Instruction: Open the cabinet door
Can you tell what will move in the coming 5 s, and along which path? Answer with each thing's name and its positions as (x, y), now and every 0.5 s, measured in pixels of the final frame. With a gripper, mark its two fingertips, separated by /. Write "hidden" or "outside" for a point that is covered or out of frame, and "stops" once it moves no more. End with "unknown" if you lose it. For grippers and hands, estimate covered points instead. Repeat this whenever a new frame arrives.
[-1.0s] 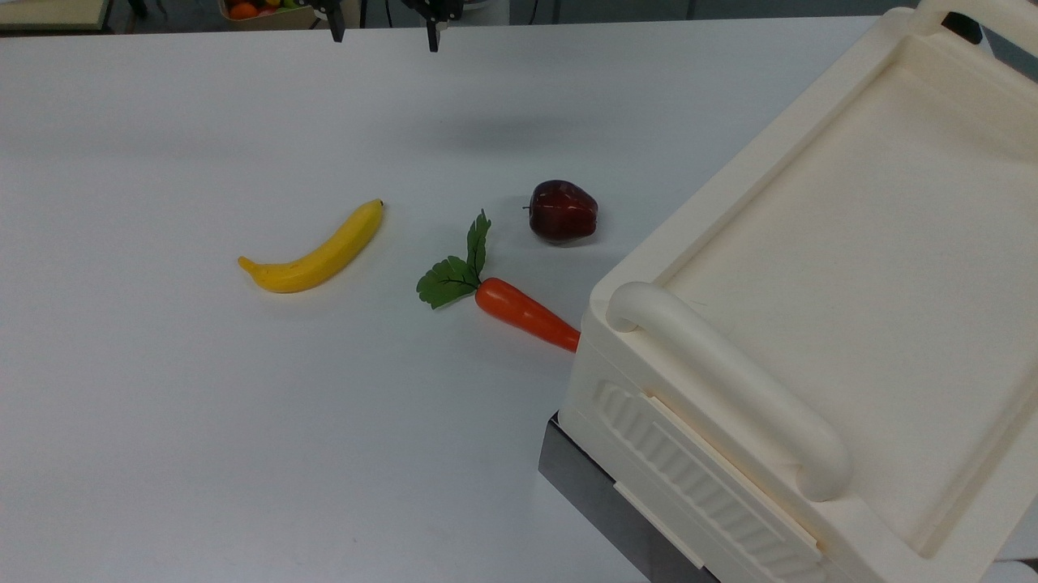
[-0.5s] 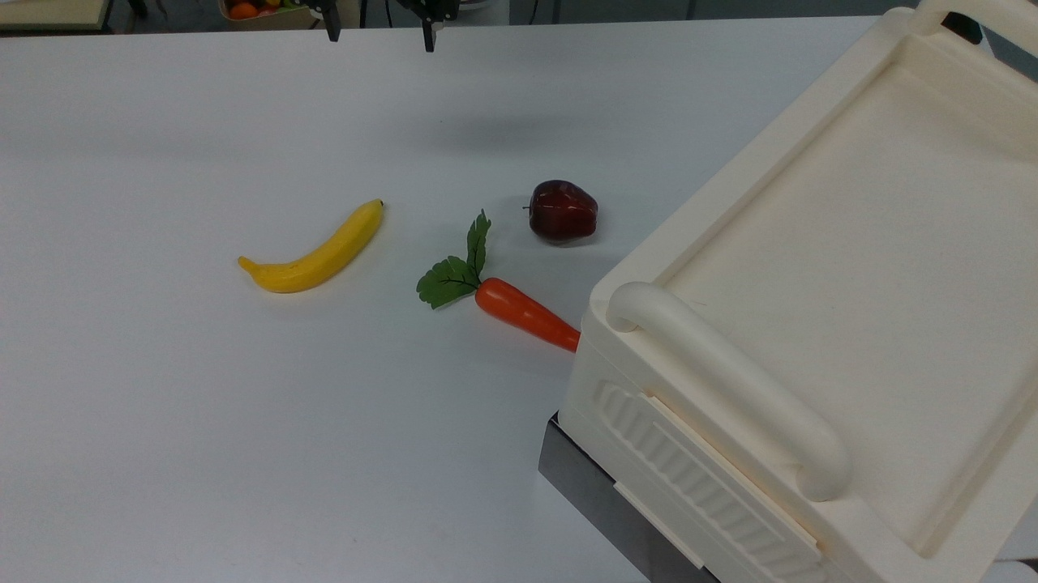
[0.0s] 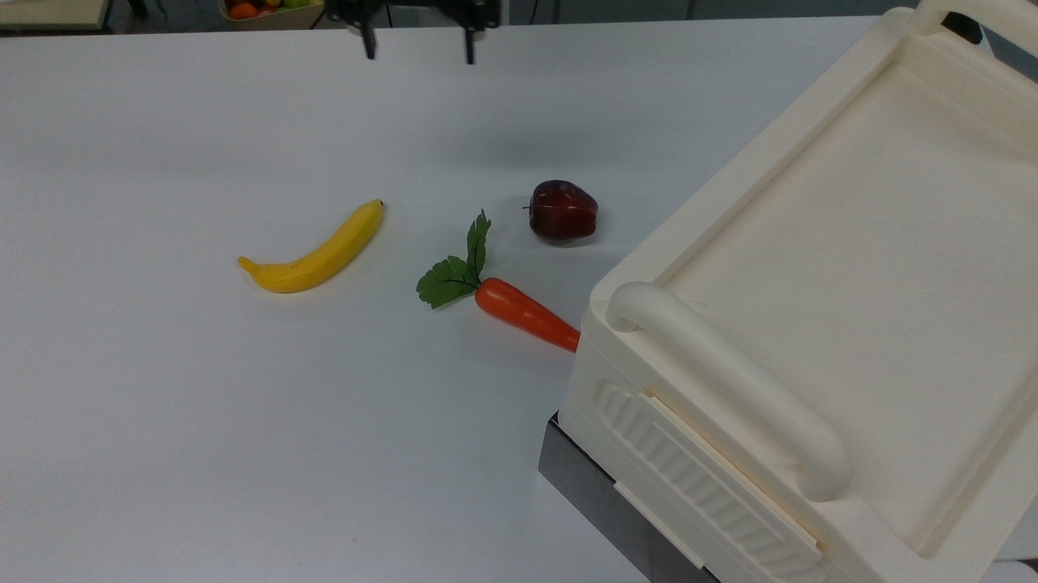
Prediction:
gripper: (377, 54)/(467, 58) (510, 83)/(603, 64) (650, 107)/(732, 67) (725, 116)/(794, 76) (747, 142)/(812, 103) (775, 137)/(793, 125) (777, 132)/(789, 124) (751, 117)/(763, 110) (710, 108)/(743, 87) (684, 82)/(762, 34) (759, 33)/outside

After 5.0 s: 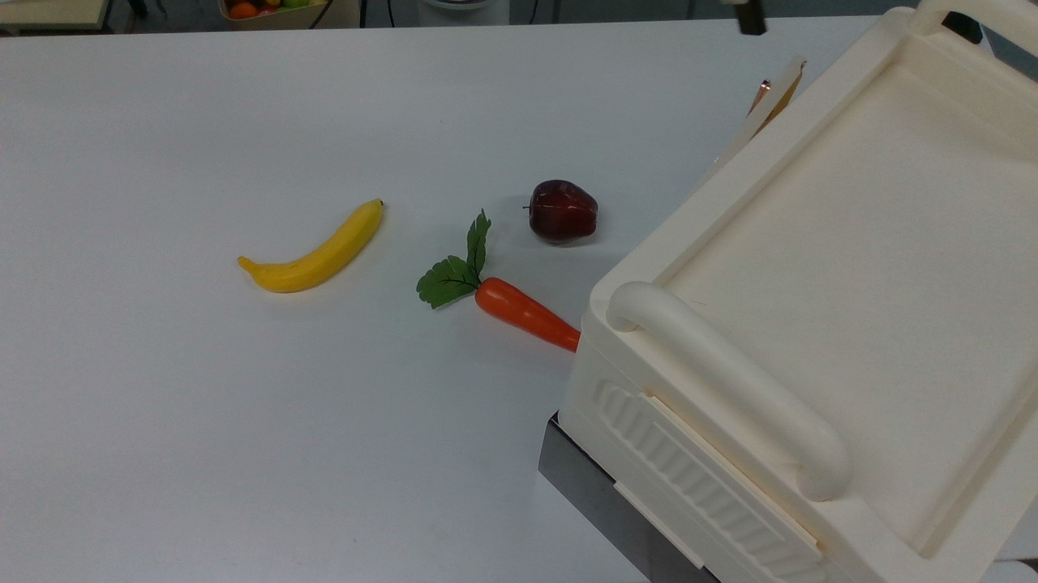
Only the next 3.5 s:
white cabinet door with copper handle: (704, 202) (696, 196) (668, 190) (628, 183) (558, 196) (504, 219) (482, 232) (477, 236)
gripper: (757, 34)/outside (819, 54)/outside (790, 76)/(870, 23) (692, 52)/(778, 3) (548, 59)/(645, 20) (499, 54)/(598, 30) (420, 59)/(514, 55) (363, 56)/(451, 61)

